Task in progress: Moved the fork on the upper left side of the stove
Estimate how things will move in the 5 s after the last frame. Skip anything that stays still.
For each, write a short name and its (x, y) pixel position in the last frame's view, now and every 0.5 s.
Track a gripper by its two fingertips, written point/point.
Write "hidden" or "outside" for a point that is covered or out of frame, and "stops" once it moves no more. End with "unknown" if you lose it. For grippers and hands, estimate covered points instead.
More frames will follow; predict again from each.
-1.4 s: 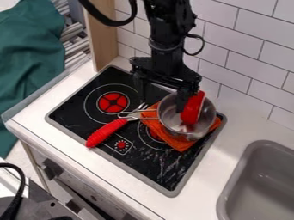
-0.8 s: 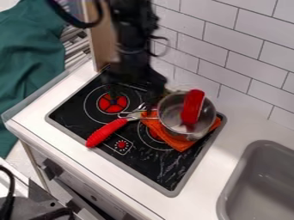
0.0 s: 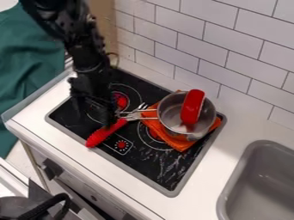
red-handled fork: (114, 126) (113, 125) (113, 125) (113, 125) (112, 127) (109, 112) (118, 94) (119, 82) (110, 79) (101, 80) (99, 80)
black robot gripper: (80, 116)/(109, 128) (78, 127)/(104, 140) (77, 134)/(102, 148) (81, 137)/(104, 149) (86, 142)/(103, 151) (86, 128)/(104, 135) (98, 107)/(117, 113) (101, 93)/(120, 98) (93, 89)/(111, 93) (83, 91)/(100, 95) (79, 91)/(94, 95)

